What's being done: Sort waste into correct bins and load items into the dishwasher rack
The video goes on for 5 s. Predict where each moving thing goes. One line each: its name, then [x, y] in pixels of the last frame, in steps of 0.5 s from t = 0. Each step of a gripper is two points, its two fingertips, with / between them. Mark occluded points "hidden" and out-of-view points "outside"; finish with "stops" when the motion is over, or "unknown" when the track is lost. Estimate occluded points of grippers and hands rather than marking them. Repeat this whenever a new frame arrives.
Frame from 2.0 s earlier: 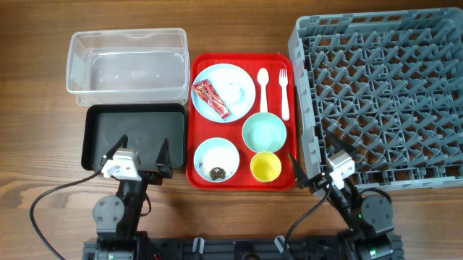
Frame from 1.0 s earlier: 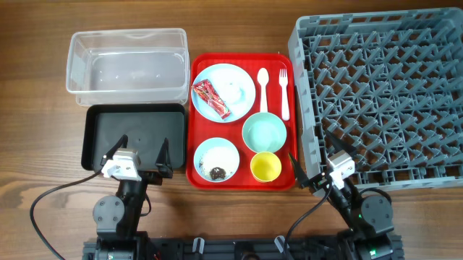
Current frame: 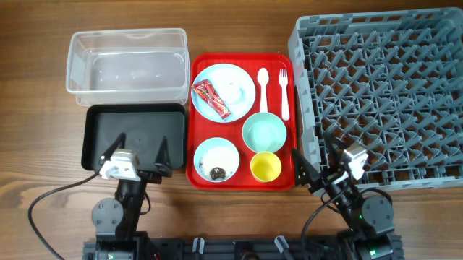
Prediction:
yellow cup: [265, 167] [265, 167] [265, 167] [265, 167] [265, 167] [267, 165] [271, 159] [254, 112] [238, 104] stops
robot's left gripper: [125, 134]/[164, 137] [130, 118]/[170, 130] [158, 87]/[188, 91] [226, 143]/[251, 149] [245, 157]/[261, 163] [253, 159]/[255, 160] [257, 163]/[257, 163] [228, 102]/[228, 102] stops
robot's right gripper: [293, 149]/[323, 134] [313, 144]/[350, 129] [316, 117]/[359, 104] [329, 110]/[372, 111] [326, 109]/[369, 111] [324, 107]/[366, 111] [324, 109]/[366, 114] [298, 120]/[333, 107] [262, 126]/[277, 99] [251, 130]/[265, 103] [249, 124]/[262, 101]

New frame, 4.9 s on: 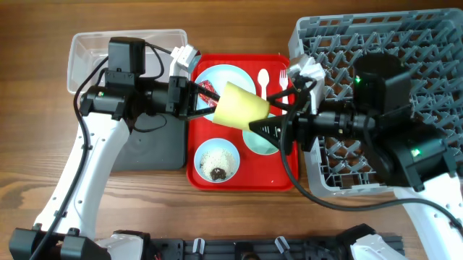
yellow cup: [240, 108] [237, 105] [304, 106] [339, 119] [342, 131] [338, 142] [331, 147] stops
robot's left gripper: [227, 105]/[227, 105] [227, 104]/[227, 103] [227, 103]/[228, 98] [226, 101]/[229, 96] [226, 101]/[229, 96] [226, 101]/[229, 96] [226, 101]/[229, 96] [223, 99]/[230, 94] [217, 106]/[238, 103] [203, 129]/[229, 129] [225, 160]/[248, 167]
robot's right gripper: [251, 125]/[267, 101] [247, 123]/[255, 108] [306, 128]/[328, 121] [341, 139]/[366, 146] [343, 127]/[366, 135] [332, 143]/[355, 149] [328, 136]/[355, 144] [364, 103]/[402, 106] [381, 144]/[438, 142] [381, 145]/[438, 143] [377, 150]/[433, 149]

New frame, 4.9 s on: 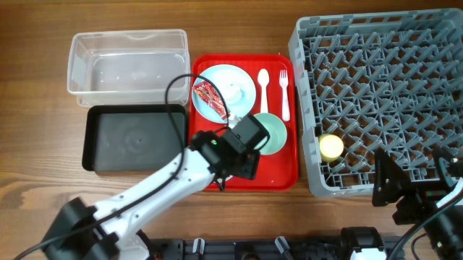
light blue bowl: [216, 160] [209, 153] [201, 146] [189, 138] [166, 125] [168, 117] [169, 120] [187, 134] [205, 148] [220, 160] [220, 160]
white rice: hidden hidden hidden [184, 143] [146, 143] [148, 139] stops
brown food scrap: hidden hidden hidden [187, 148] [151, 140] [135, 161] [135, 161] [135, 161] [135, 161] [135, 161] hidden
robot's left gripper: [225, 157]/[251, 164] [236, 163]/[242, 165] [235, 167]/[235, 167] [202, 129]/[202, 129] [162, 115]/[162, 115] [157, 106]/[157, 106] [154, 107]/[154, 107] [186, 120]/[186, 120] [240, 159]/[240, 159] [226, 154]/[246, 160] [222, 81]/[250, 84]

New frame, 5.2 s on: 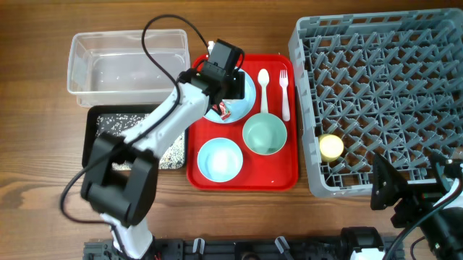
red snack wrapper: [211, 99] [211, 99] [211, 100] [211, 100] [211, 100] [211, 100] [209, 93] [196, 80] [170, 72] [144, 64] [133, 61]
robot's left gripper: [215, 84]/[240, 85] [230, 96]/[234, 96] [198, 57]/[198, 57] [161, 69]/[188, 64] [212, 96]/[235, 90] [203, 105]/[223, 98] [213, 103]/[213, 103] [174, 54]/[174, 54] [128, 67]/[163, 55] [137, 78]/[184, 73] [127, 76]/[176, 72]

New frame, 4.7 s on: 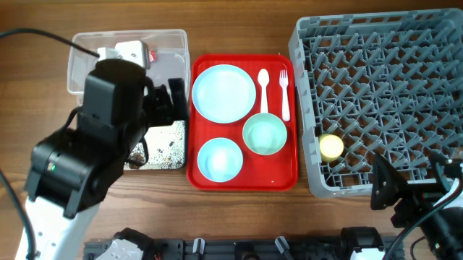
robot's left gripper: [134, 87]/[182, 84] [100, 90]/[148, 83] [95, 129]/[136, 125] [111, 132]/[148, 130] [119, 137]/[154, 133] [121, 140]/[156, 136] stops
robot's right gripper: [375, 155]/[430, 154] [375, 155]/[430, 154] [375, 155]/[430, 154] [375, 155]/[430, 154] [375, 155]/[429, 154] [375, 155]/[429, 154] [375, 155]/[429, 154] [375, 155]/[429, 154] [375, 155]/[429, 154] [350, 130]/[396, 129] [276, 126]/[314, 119]

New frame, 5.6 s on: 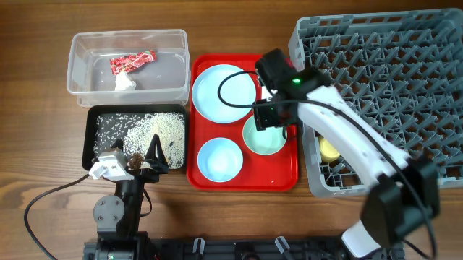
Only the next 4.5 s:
green bowl: [264, 134] [263, 134] [258, 129] [282, 98] [365, 71] [411, 72] [405, 78] [393, 80] [381, 83] hidden
light blue plate: [224, 93] [224, 93] [225, 87] [226, 83] stops
robot's right gripper: [261, 122]/[284, 118] [264, 122]/[280, 117] [274, 121]/[275, 121] [282, 99]/[282, 99] [417, 86]/[417, 87] [430, 81]/[430, 81] [417, 85]/[417, 85] [410, 85]/[410, 85] [382, 85]/[386, 84] [345, 88]/[363, 84]

